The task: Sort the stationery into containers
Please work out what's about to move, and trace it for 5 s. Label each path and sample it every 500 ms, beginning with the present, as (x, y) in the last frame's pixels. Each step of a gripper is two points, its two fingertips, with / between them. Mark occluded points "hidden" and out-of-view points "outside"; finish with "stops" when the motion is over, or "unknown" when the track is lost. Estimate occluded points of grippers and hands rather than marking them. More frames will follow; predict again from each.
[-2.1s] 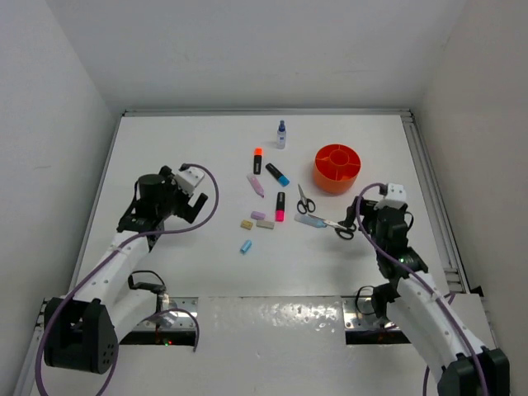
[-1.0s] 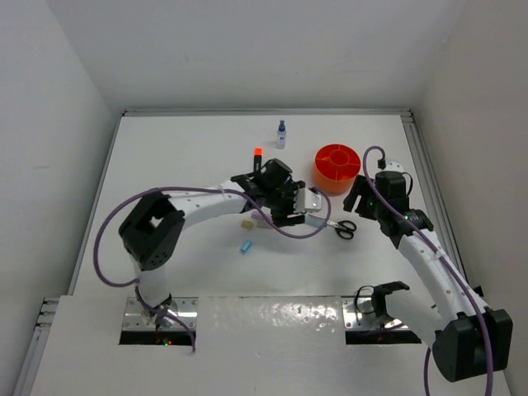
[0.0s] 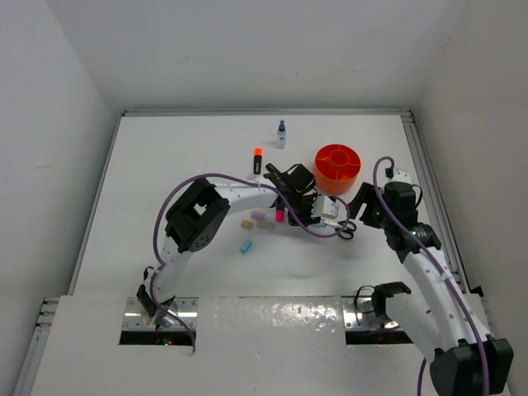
light blue highlighter: (311, 220) (311, 220) (312, 219) hidden (199, 177) hidden hidden hidden hidden (245, 151) (254, 148)
light blue cap: (246, 247) (246, 247) (246, 247) (246, 247) (246, 247) (246, 247) (246, 247) (246, 247) (255, 210) (274, 131) (276, 109)
robot's left gripper: (309, 218)/(307, 227) (311, 218)/(309, 228) (311, 220)/(310, 225) (267, 176)/(268, 181) (184, 181)/(190, 184) (159, 184)/(166, 186) (162, 179)/(169, 180) (160, 178)/(167, 179) (172, 179)/(179, 181) (229, 162)/(233, 166) (254, 144)/(259, 149)
robot's right gripper: (348, 206)/(370, 212) (351, 210)/(372, 217) (354, 211)/(376, 218) (344, 203)/(364, 206) (269, 218)/(290, 219) (244, 234)/(264, 237) (240, 239)/(257, 247) (246, 240)/(255, 245) (262, 229)/(264, 230) (289, 111)/(293, 111) (279, 101)/(283, 101)

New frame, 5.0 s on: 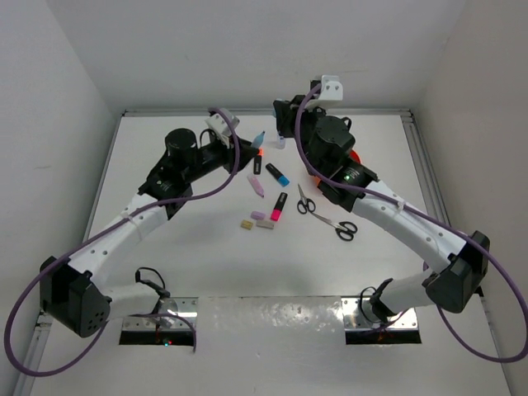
light blue highlighter: (253, 148) (258, 147) (260, 147) (263, 146) (266, 154) (266, 166) (264, 175) (262, 181) hidden (256, 177) (257, 175)
light blue cap: (276, 108) (270, 120) (268, 127) (267, 131) hidden (271, 158) (269, 165) (267, 171) hidden (261, 166) (261, 163)
robot's left gripper: (254, 144)/(258, 149) (258, 145)/(263, 149) (261, 146)/(265, 150) (261, 142)/(266, 145) (266, 151)/(270, 154) (267, 162)/(270, 166) (265, 169)/(269, 173) (263, 175)/(267, 180) (260, 176)/(264, 180) (257, 178)/(260, 182) (257, 170)/(261, 175)
robot's right gripper: (280, 100)/(284, 100) (274, 112)/(278, 112) (272, 117)/(276, 118) (271, 120)/(274, 120) (274, 135)/(277, 135) (274, 151)/(277, 151) (271, 160)/(275, 160) (270, 168)/(273, 168) (263, 167)/(267, 166) (259, 168)/(264, 167) (255, 171)/(273, 166)

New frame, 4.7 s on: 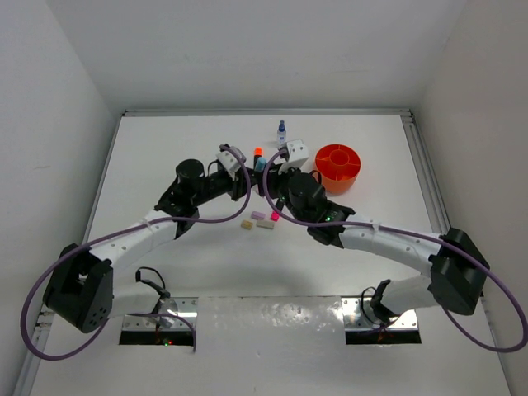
light blue highlighter: (257, 177) (258, 173) (259, 170) (259, 172) (260, 186) (270, 196) (272, 196) hidden hidden hidden (278, 186)
light blue cap: (261, 164) (262, 161) (263, 158) (264, 158) (269, 155) (274, 156) (300, 158) (323, 169) (332, 175) (333, 176) (336, 172)
pink-capped black highlighter: (279, 206) (279, 206) (279, 206) (279, 206) (279, 206) (279, 206) (279, 206) (285, 211) (288, 214) stops
lilac cap: (257, 215) (257, 215) (257, 215) (257, 215) (253, 213) (242, 209) stops
robot's left gripper: (257, 172)/(261, 177) (257, 167)/(261, 172) (260, 167)/(263, 172) (259, 167)/(263, 172) (253, 159)/(267, 178) (249, 158)/(265, 181) (257, 166)/(269, 181) (268, 186)/(281, 196) (263, 188)/(274, 196) (265, 195)/(274, 201) (271, 199)/(275, 202)
robot's right gripper: (256, 171)/(269, 168) (265, 171)/(282, 165) (258, 162)/(275, 157) (257, 161)/(263, 159) (259, 160)/(263, 159) (268, 158)/(272, 157) (297, 160)/(302, 159) (325, 173)/(329, 173) (326, 180)/(330, 180) stops

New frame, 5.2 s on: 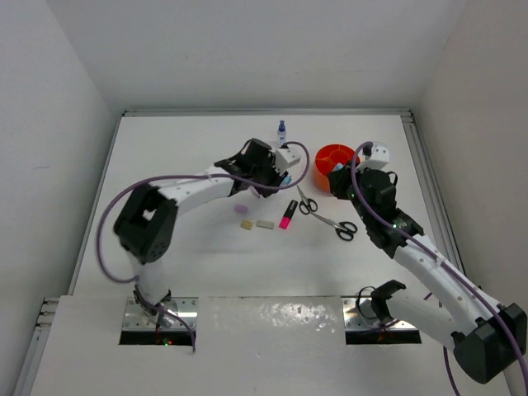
light blue highlighter: (278, 186) (299, 176) (300, 166) (300, 168) (298, 169) (296, 171) (297, 166) (296, 162) (295, 158) (293, 162) (293, 162)
light blue cap: (337, 169) (331, 146) (327, 142) (324, 145) (319, 151) (313, 153) (309, 149) (305, 148) (302, 143) hidden hidden
robot's left gripper: (275, 186)/(278, 190) (297, 176)/(300, 181) (298, 165)/(302, 171) (298, 167)/(302, 173) (296, 167)/(300, 173) (297, 168)/(300, 173) (297, 168)/(301, 172) (294, 165)/(299, 169) stops
robot's right gripper: (331, 172)/(335, 173) (322, 148)/(326, 148) (318, 143)/(321, 144) (312, 146)/(315, 147) (311, 152)/(314, 153) (303, 156)/(306, 156) (301, 156)/(305, 156) (293, 160)/(303, 159) (289, 159)/(312, 156) (291, 136)/(316, 133) (296, 137)/(310, 136)

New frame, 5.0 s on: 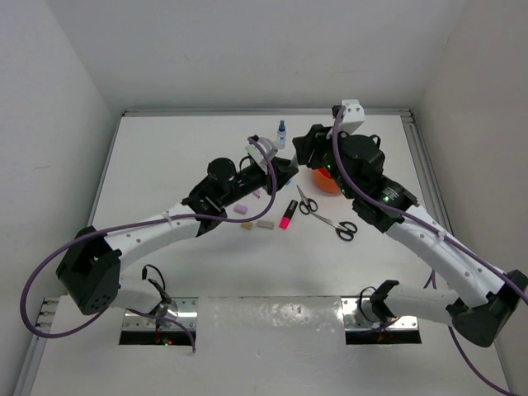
light blue highlighter: (293, 162) (293, 162) (292, 168) (288, 182) (286, 190) (286, 197) (301, 200) (345, 170) (352, 171) hidden hidden
light blue cap: hidden hidden (300, 153) (298, 167) (296, 178) (293, 184) hidden hidden hidden hidden hidden
robot's left gripper: (293, 163)/(297, 167) (293, 163)/(297, 167) (292, 166)/(295, 171) (287, 178)/(291, 183) (284, 188)/(287, 192) (282, 193)/(285, 197) (277, 158)/(295, 186) (260, 147)/(281, 173) (234, 156)/(261, 171) (229, 157)/(257, 170) (229, 157)/(256, 171)
robot's right gripper: (296, 137)/(310, 136) (299, 142)/(305, 141) (300, 151)/(304, 151) (295, 167)/(299, 167) (291, 179)/(295, 179) (289, 185)/(293, 185) (303, 187)/(307, 186) (359, 151)/(363, 152) (365, 149)/(368, 151) (365, 151)/(369, 153) (354, 151)/(370, 159)

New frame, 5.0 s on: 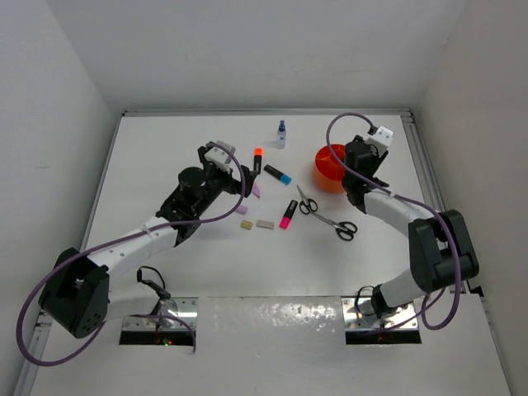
lilac highlighter: (254, 187) (254, 187) (254, 187) (254, 187) (254, 187) (254, 187) hidden (251, 204) (251, 203) (252, 196) hidden
robot's left gripper: (229, 157)/(256, 171) (241, 163)/(252, 170) (249, 181)/(258, 189) (243, 179)/(244, 194) (249, 186)/(242, 201) (255, 178)/(250, 188) (252, 187)/(249, 193) (246, 199)/(241, 211) (247, 198)/(244, 208) (245, 194)/(245, 198) (173, 152)/(179, 155)
robot's right gripper: (355, 151)/(369, 158) (355, 142)/(356, 142) (319, 190)/(336, 191) (310, 197)/(328, 197) (304, 200)/(322, 199) (302, 203)/(321, 202) (306, 203)/(325, 202) (315, 201)/(334, 201) (319, 201)/(339, 201) (322, 198)/(341, 201) (273, 173)/(292, 181)

